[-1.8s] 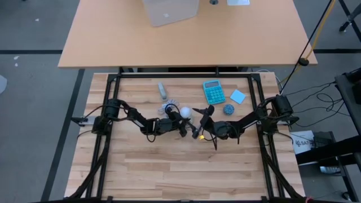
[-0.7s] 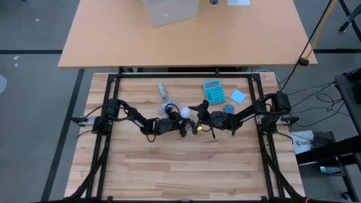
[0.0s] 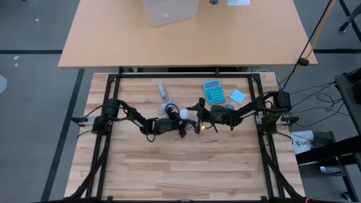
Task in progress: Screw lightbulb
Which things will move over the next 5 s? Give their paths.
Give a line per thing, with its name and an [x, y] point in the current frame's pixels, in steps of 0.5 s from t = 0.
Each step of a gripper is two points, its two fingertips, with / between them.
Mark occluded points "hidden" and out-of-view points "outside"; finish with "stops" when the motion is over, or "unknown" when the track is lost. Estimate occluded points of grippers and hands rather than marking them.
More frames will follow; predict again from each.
white lightbulb: [184, 114] [186, 118] [188, 123] [189, 124] [189, 123] [189, 122] stops
lamp socket with round base: [187, 123] [187, 126] [190, 131] [191, 132] [190, 131] [190, 130] stops
bundled white power cord: [169, 107] [172, 109] [176, 111] [178, 111] [177, 110] [177, 110] [174, 108] stops
robot's left gripper: [187, 116]/[191, 121] [189, 120]/[191, 126] [192, 128]/[193, 134] [192, 129]/[193, 135] [192, 129]/[193, 135] [191, 124]/[193, 130] [189, 120]/[192, 125] stops
robot's right gripper: [183, 121]/[184, 112] [186, 124]/[185, 114] [191, 129]/[187, 120] [192, 130]/[187, 121] [190, 124]/[186, 112] [191, 109]/[193, 96] [192, 118]/[196, 106] [197, 125]/[202, 114] [190, 126]/[196, 115] [184, 123]/[190, 113] [183, 124]/[189, 114]

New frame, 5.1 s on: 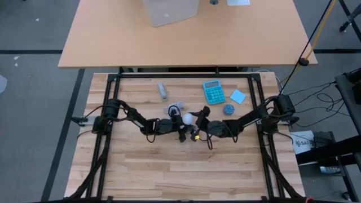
white lightbulb: [188, 119] [187, 120] [186, 121] [189, 123] [190, 126] [190, 127] [190, 127] [190, 126] [189, 124] [189, 122] [188, 118]
lamp socket with round base: [190, 127] [189, 128] [188, 129] [190, 131] [190, 134] [190, 136] [190, 136] [191, 135] [190, 133] [190, 130] [189, 127]
bundled white power cord: [174, 108] [174, 108] [174, 108] [176, 110] [178, 112] [180, 114] [180, 114] [180, 113] [179, 112] [178, 110] [175, 108]
robot's left gripper: [189, 120]/[192, 125] [189, 120]/[192, 125] [189, 121]/[191, 127] [190, 126]/[192, 132] [191, 128]/[192, 134] [192, 131]/[192, 137] [192, 130]/[192, 136] [192, 128]/[192, 134] [192, 128]/[193, 134] [190, 123]/[192, 128] [189, 118]/[191, 124]
robot's right gripper: [183, 124]/[188, 114] [183, 124]/[186, 115] [183, 127]/[184, 117] [188, 131]/[186, 120] [189, 133]/[186, 122] [190, 136]/[184, 125] [187, 133]/[183, 121] [193, 119]/[195, 107] [204, 128]/[205, 117] [198, 127]/[202, 116] [193, 126]/[198, 116]

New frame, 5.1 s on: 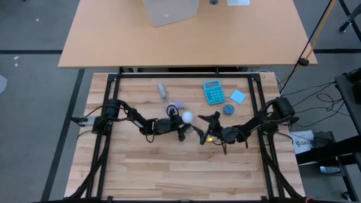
white lightbulb: [187, 117] [187, 118] [186, 118] [187, 119] [187, 122] [188, 124] [188, 126] [189, 128] [189, 127] [189, 125] [188, 119]
lamp socket with round base: [188, 126] [188, 127] [188, 127] [188, 128] [189, 130] [189, 132] [190, 134] [190, 136] [190, 136] [190, 134] [189, 128]
bundled white power cord: [175, 107] [175, 107] [175, 107] [175, 108] [177, 110] [178, 111] [179, 112] [180, 114] [181, 114] [180, 113] [178, 109]
robot's left gripper: [189, 118]/[192, 124] [189, 119]/[192, 124] [189, 119]/[192, 125] [189, 120]/[192, 126] [191, 125]/[192, 131] [192, 129]/[193, 135] [192, 132]/[192, 138] [192, 131]/[192, 137] [192, 129]/[193, 135] [192, 127]/[193, 133] [190, 120]/[192, 126]
robot's right gripper: [192, 126]/[198, 116] [185, 125]/[192, 116] [182, 122]/[187, 113] [182, 123]/[186, 114] [185, 128]/[185, 118] [188, 133]/[185, 123] [188, 134]/[183, 124] [188, 130]/[183, 119] [191, 119]/[189, 105] [197, 117]/[200, 104] [201, 124]/[205, 112]

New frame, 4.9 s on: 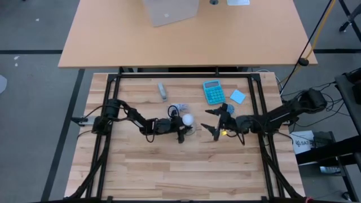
robot's right gripper: [201, 124]/[205, 111] [197, 127]/[202, 114] [186, 127]/[193, 113] [183, 124]/[188, 113] [182, 123]/[186, 114] [184, 127]/[184, 116] [185, 127]/[184, 116] [187, 128]/[184, 118] [191, 130]/[186, 121] [189, 131]/[184, 119] [190, 121]/[187, 107]

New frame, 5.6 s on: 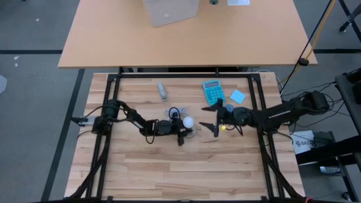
robot's right gripper: [199, 122]/[201, 109] [194, 128]/[198, 116] [185, 128]/[190, 117] [185, 127]/[188, 118] [184, 129]/[186, 119] [185, 131]/[184, 121] [191, 129]/[186, 120] [192, 132]/[185, 124] [192, 133]/[183, 122] [190, 115]/[186, 99] [200, 104]/[203, 89]

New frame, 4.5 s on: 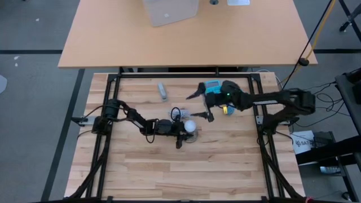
white lightbulb: [190, 126] [190, 125] [189, 123] [188, 119] [187, 116] [186, 116] [186, 116] [187, 118] [188, 123] [191, 129] [192, 132]
lamp socket with round base: [191, 135] [190, 134] [190, 132] [189, 128] [188, 125] [188, 125] [188, 125] [188, 126] [190, 131] [191, 137] [191, 140]
bundled white power cord: [179, 114] [179, 113] [177, 112] [175, 110] [172, 108] [171, 108] [172, 108] [172, 108] [176, 111] [179, 115] [180, 117]
robot's left gripper: [192, 129]/[192, 134] [191, 126]/[192, 132] [191, 124]/[192, 129] [189, 118]/[191, 124] [189, 117]/[191, 122] [188, 116]/[191, 122] [188, 117]/[191, 123] [189, 120]/[191, 125] [192, 127]/[192, 133] [192, 134]/[192, 140] [193, 135]/[192, 141]
robot's right gripper: [190, 115]/[186, 99] [200, 104]/[203, 89] [208, 115]/[213, 104] [203, 122]/[207, 109] [188, 124]/[193, 112] [182, 122]/[187, 111] [182, 120]/[186, 112] [184, 123]/[186, 113] [187, 126]/[186, 117] [191, 134]/[187, 125] [193, 137]/[187, 128]

